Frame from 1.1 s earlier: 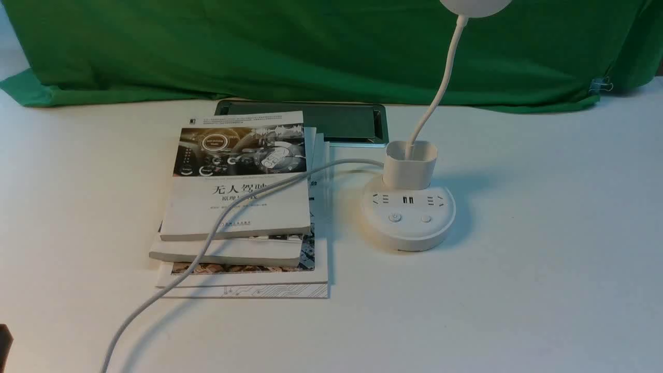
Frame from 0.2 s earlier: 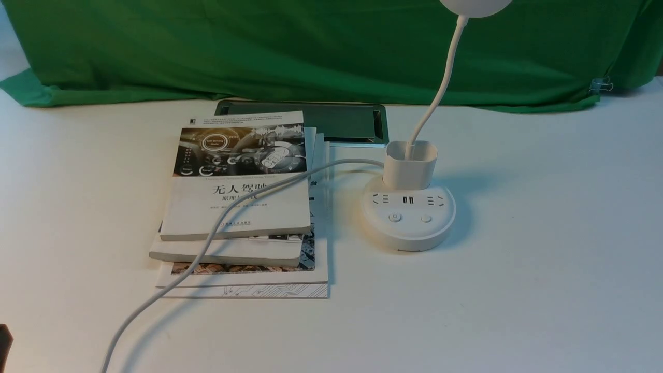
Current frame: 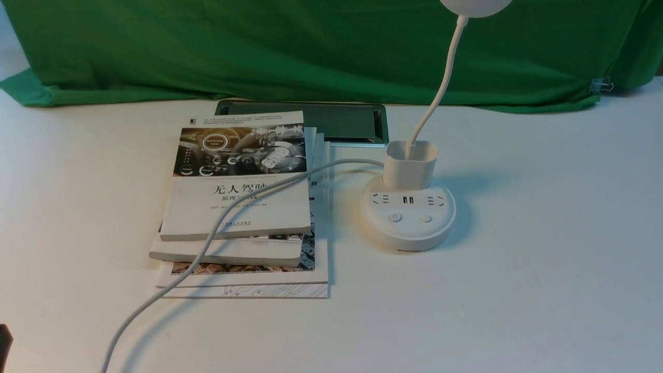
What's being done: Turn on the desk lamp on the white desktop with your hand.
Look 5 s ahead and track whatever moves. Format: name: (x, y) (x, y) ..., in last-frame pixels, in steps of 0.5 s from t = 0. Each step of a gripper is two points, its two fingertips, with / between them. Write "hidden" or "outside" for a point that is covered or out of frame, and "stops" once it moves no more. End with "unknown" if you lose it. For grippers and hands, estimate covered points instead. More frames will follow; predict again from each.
robot's right gripper: outside outside outside outside (525, 169)/(527, 167) (446, 206)/(448, 204) (425, 204)/(427, 203) (428, 208)/(429, 207) (423, 210)/(425, 209) (426, 211)/(428, 210) (431, 209)/(432, 208)

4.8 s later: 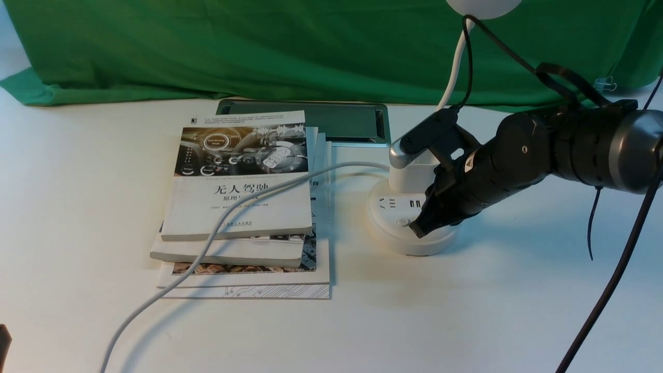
robot's right gripper: (428, 208)/(430, 207) (432, 211)/(434, 210) (432, 218)/(433, 216) (440, 199)/(442, 198) (535, 138)/(538, 137) outside outside outside outside stops

